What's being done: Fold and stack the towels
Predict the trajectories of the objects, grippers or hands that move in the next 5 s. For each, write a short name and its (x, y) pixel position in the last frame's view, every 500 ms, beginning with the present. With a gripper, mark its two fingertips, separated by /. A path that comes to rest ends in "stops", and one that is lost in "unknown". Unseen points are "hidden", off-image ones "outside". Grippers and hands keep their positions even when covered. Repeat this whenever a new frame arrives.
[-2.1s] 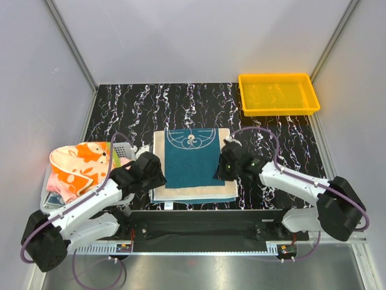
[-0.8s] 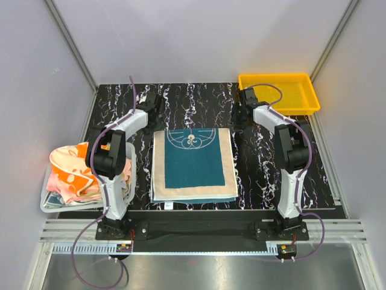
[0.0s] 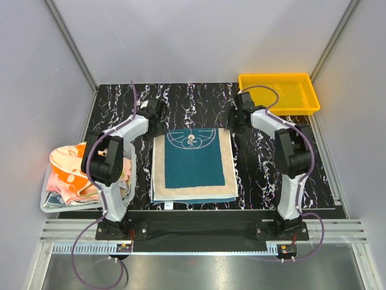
teal towel with beige border: (193, 166) (193, 165) (193, 164) (195, 160) (201, 154) (201, 154) (201, 154) (200, 152) (197, 147) (196, 150) (195, 158)
robot's left gripper: (151, 138)/(162, 134) (150, 138)/(162, 134) (154, 136)/(161, 133) (159, 130)/(161, 130) (163, 112)/(164, 111) (158, 121)/(167, 118) (160, 125)/(168, 122) (165, 122)/(165, 122) (164, 106)/(164, 106) (160, 120)/(160, 120) (155, 147)/(155, 147)
robot's right gripper: (225, 129)/(233, 131) (226, 130)/(232, 131) (228, 130)/(228, 130) (231, 123)/(231, 123) (234, 117)/(234, 117) (235, 118)/(235, 118) (235, 118)/(235, 118) (235, 117)/(235, 117) (235, 114)/(235, 114) (236, 125)/(236, 125) (235, 156)/(235, 156)

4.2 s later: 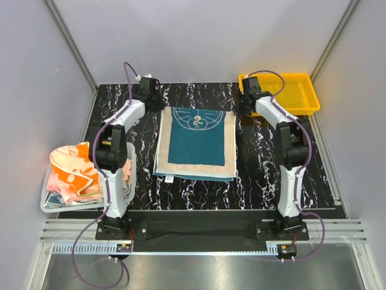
teal towel with beige border: (196, 144) (196, 153) (195, 160) (195, 161) (195, 162) (195, 163) (195, 163) (195, 163) (196, 159) (201, 147) (216, 116)
robot's left gripper: (163, 107)/(163, 107) (158, 135)/(158, 135) (155, 147)/(155, 147) (154, 150)/(154, 150) (155, 158)/(155, 158) (150, 164)/(157, 162) (171, 155)/(177, 154) (178, 171)/(183, 171) (178, 169)/(183, 169) (170, 144)/(176, 144) (162, 147)/(168, 147)
robot's right gripper: (236, 114)/(236, 114) (235, 139)/(235, 139) (236, 156)/(236, 156) (237, 157)/(237, 157) (238, 163)/(238, 163) (235, 170)/(242, 173) (233, 161)/(243, 164) (223, 163)/(234, 165) (228, 165)/(228, 165) (227, 130)/(227, 130) (241, 98)/(241, 98)

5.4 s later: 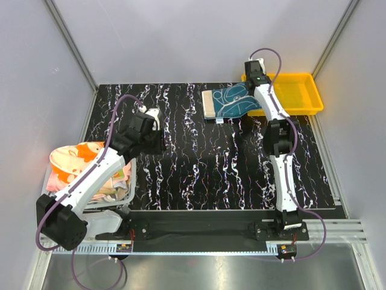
teal towel with beige border: (235, 101) (256, 95) (277, 91) (282, 94) stops
orange fox towel: (84, 166) (84, 166) (84, 166) (84, 166) (84, 166) (84, 166) (84, 166) (85, 166) (85, 166) (87, 158) (96, 145)
robot's left gripper: (160, 148)/(166, 148) (160, 148)/(165, 148) (162, 149)/(166, 149) (162, 149)/(167, 149) (148, 144)/(157, 143) (84, 161)/(97, 147) (79, 172)/(88, 160) (83, 180)/(89, 169) (86, 179)/(88, 177) (75, 164)/(75, 164) (74, 123)/(74, 123)
robot's right gripper: (265, 92)/(265, 92) (286, 81)/(286, 81) (302, 80)/(302, 80) (294, 84)/(312, 83) (274, 72)/(294, 75) (209, 125)/(227, 126) (203, 134)/(220, 133) (204, 136)/(221, 136) stops

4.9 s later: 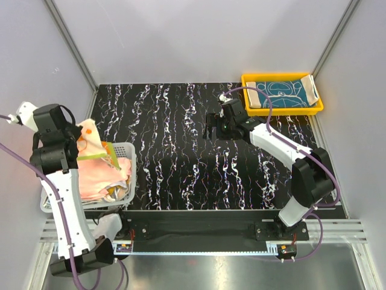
orange fox towel: (90, 146) (137, 139) (182, 138) (200, 172) (202, 174) (202, 174) (202, 174) (200, 173) (199, 171) (198, 156) (198, 137)
robot's left gripper: (71, 129)/(71, 129) (130, 95)/(130, 95) (190, 121)/(190, 121) (218, 198)/(219, 199) (181, 166)/(193, 161) (158, 164)/(166, 157) (156, 169)/(164, 162) (155, 166)/(161, 161) (159, 157)/(159, 157) (165, 129)/(165, 129) (167, 124)/(167, 124)
robot's right gripper: (204, 137)/(222, 137) (211, 130)/(229, 130) (227, 119)/(248, 122) (234, 115)/(254, 119) (210, 124)/(224, 122) (191, 132)/(203, 128) (193, 136)/(204, 132) (194, 134)/(197, 133) (195, 134)/(197, 133) (210, 117)/(210, 117) (228, 103)/(228, 103)

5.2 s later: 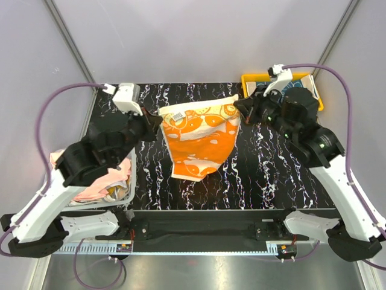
orange fox towel: (199, 135) (204, 140) (195, 142) (192, 137) (191, 143) (191, 151) (191, 157) stops
robot's left gripper: (161, 117)/(161, 117) (156, 110)/(156, 110) (160, 87)/(160, 87) (166, 93)/(166, 93) (165, 111)/(165, 111) (162, 129)/(162, 129) (165, 141)/(165, 141) (163, 142)/(163, 142) (161, 155)/(164, 154) (159, 143)/(167, 140) (161, 147)/(169, 145)
robot's right gripper: (236, 102)/(236, 102) (246, 94)/(246, 94) (221, 86)/(221, 86) (215, 94)/(215, 94) (216, 109)/(216, 109) (214, 129)/(214, 129) (218, 141)/(218, 141) (216, 143)/(216, 143) (215, 149)/(219, 150) (211, 138)/(216, 139) (209, 145)/(214, 146)

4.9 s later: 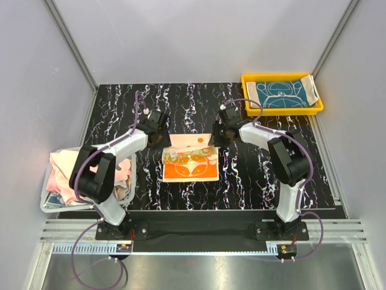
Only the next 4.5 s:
robot's left gripper: (160, 147)/(168, 145) (164, 150)/(169, 149) (166, 149)/(169, 149) (167, 159)/(170, 158) (166, 164)/(169, 164) (164, 169)/(168, 168) (160, 166)/(167, 164) (157, 151)/(163, 148) (161, 138)/(167, 136) (162, 137)/(167, 135)
robot's right gripper: (209, 145)/(214, 145) (211, 146)/(212, 146) (213, 145)/(213, 145) (213, 151)/(214, 151) (214, 158)/(215, 159) (215, 165)/(217, 165) (216, 165)/(220, 165) (211, 144)/(216, 144) (212, 137)/(217, 138) (214, 134)/(220, 134)

